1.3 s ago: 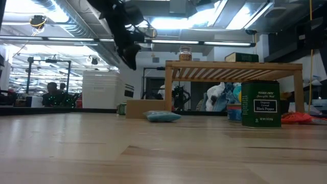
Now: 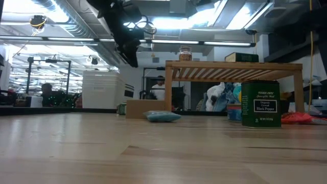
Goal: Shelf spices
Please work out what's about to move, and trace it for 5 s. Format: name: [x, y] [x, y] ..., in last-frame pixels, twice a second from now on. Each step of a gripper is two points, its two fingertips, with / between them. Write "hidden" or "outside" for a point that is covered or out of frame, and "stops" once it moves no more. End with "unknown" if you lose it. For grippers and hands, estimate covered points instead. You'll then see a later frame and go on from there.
green spice jar: [126, 109] hidden hidden hidden hidden hidden hidden hidden hidden [141, 80] [150, 53]
robot's left gripper: [134, 67]/[136, 68] [131, 80]/[134, 80] [117, 101]/[121, 103] [128, 103]/[131, 104] [137, 100]/[141, 101] [139, 100]/[143, 101] [139, 111]/[143, 112] [143, 110]/[146, 111] [140, 107]/[144, 108] [140, 80]/[144, 81] [151, 43]/[157, 43]
robot's right gripper: [306, 15]/[277, 30] [298, 19]/[274, 33] [298, 19]/[274, 33] [299, 19]/[274, 33] [299, 19]/[274, 33] [298, 20]/[274, 33] [298, 20]/[274, 33] [298, 20]/[274, 33] [300, 19]/[275, 32] [300, 21]/[275, 35] [301, 22]/[275, 36]

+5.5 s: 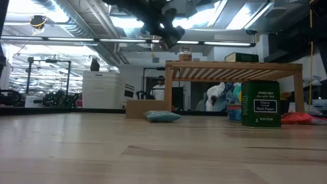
green spice jar: [171, 38] [184, 43] [191, 47] [187, 51] [183, 55] [183, 54] [186, 58] [188, 60] [189, 62] stops
robot's left gripper: [170, 37]/[176, 36] [183, 42]/[189, 40] [191, 47]/[196, 45] [184, 55]/[189, 52] [179, 57]/[182, 54] [180, 58]/[183, 56] [180, 64]/[184, 61] [179, 64]/[182, 62] [175, 63]/[177, 62] [176, 55]/[176, 54] [177, 57]/[177, 57]
robot's right gripper: [309, 32]/[279, 46] [310, 36]/[280, 48] [310, 36]/[280, 48] [314, 35]/[282, 48] [313, 36]/[281, 48] [313, 36]/[281, 48] [312, 36]/[281, 48] [312, 36]/[281, 48] [281, 17]/[269, 28] outside outside

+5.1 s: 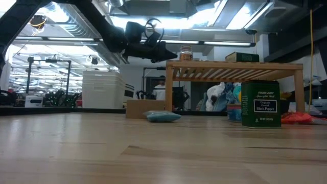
green spice jar: [190, 63] [190, 63] [190, 63] [190, 63] [190, 63] [190, 63] [190, 63] [190, 63] [192, 62] [193, 58] [191, 55]
robot's left gripper: [177, 57]/[177, 57] [177, 56]/[177, 56] [179, 55]/[179, 55] [180, 55]/[180, 55] [179, 61]/[179, 61] [177, 71]/[177, 71] [178, 67]/[178, 67] [180, 65]/[180, 65] [179, 68]/[179, 68] stops
robot's right gripper: outside outside outside [221, 11]/[221, 11] [208, 50]/[208, 50] [211, 53]/[211, 53] [213, 59]/[213, 59] [214, 62]/[214, 62] [207, 63]/[207, 63] [203, 50]/[203, 50] [197, 43]/[197, 43]

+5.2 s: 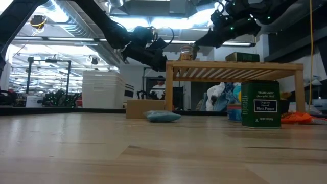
green spice jar: [190, 54] [187, 53] [187, 54] [186, 55] [187, 57] [188, 60] [190, 63] stops
wooden slatted shelf: [235, 89] [235, 89] [230, 89] [227, 89] stops
cardboard box: [145, 109] [145, 109] [141, 109] [138, 109] stops
jar of red pepper flakes: [186, 54] [186, 54] [182, 54] [179, 54] stops
dark green spice tin: [242, 58] [242, 58] [238, 57] [235, 57] stops
robot's left gripper: [180, 70]/[180, 70] [180, 70]/[180, 70] [178, 70]/[178, 70] [175, 70]/[175, 70] [174, 72]/[174, 72] [173, 68]/[173, 68] [169, 71]/[169, 71] [167, 70]/[167, 70] [170, 61]/[170, 61] stops
robot's right gripper: [195, 45]/[195, 45] [193, 42]/[193, 42] [193, 43]/[193, 43] [193, 44]/[193, 44] [193, 44]/[193, 44] [193, 43]/[193, 43] [193, 42]/[193, 42] [201, 56]/[201, 56] [208, 63]/[208, 63] [208, 65]/[208, 65] [203, 66]/[203, 66]

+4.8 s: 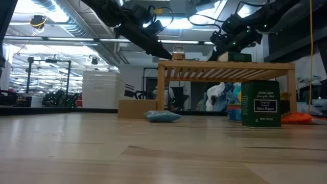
green spice jar: [190, 63] [190, 63] [189, 61] [187, 58] [182, 54] [178, 51] stops
robot's left gripper: [172, 59]/[172, 59] [172, 64]/[172, 64] [173, 66]/[173, 66] [174, 65]/[174, 65] [171, 69]/[171, 69] [171, 70]/[171, 70] [170, 71]/[170, 71] [169, 73]/[169, 73] [169, 72]/[169, 72] [167, 70]/[167, 70] [168, 66]/[168, 66]
robot's right gripper: [204, 67]/[204, 67] [203, 66]/[203, 66] [198, 61]/[198, 61] [195, 54]/[195, 54] [190, 44]/[190, 44] [185, 39]/[185, 39] [182, 46]/[182, 46] [182, 46]/[182, 46] [181, 45]/[181, 45] stops

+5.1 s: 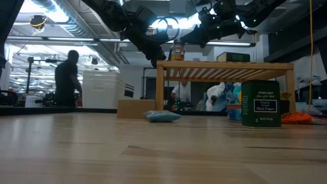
robot's left gripper: [168, 66]/[168, 66] [169, 62]/[169, 62] [169, 57]/[169, 57] [170, 57]/[170, 57] [169, 57]/[169, 57] [149, 35]/[149, 35] [106, 19]/[106, 19] [119, 39]/[119, 39] [151, 61]/[152, 58] [154, 61]/[158, 54] [148, 71]/[151, 67]
robot's right gripper: [180, 44]/[180, 44] [180, 42]/[180, 42] [179, 40]/[179, 40] [178, 37]/[178, 37] [177, 34]/[177, 34] [190, 26]/[190, 26] [237, 7]/[237, 7] [266, 31]/[266, 31] [287, 21]/[279, 28] [286, 38]/[278, 45] [295, 60]/[284, 70]

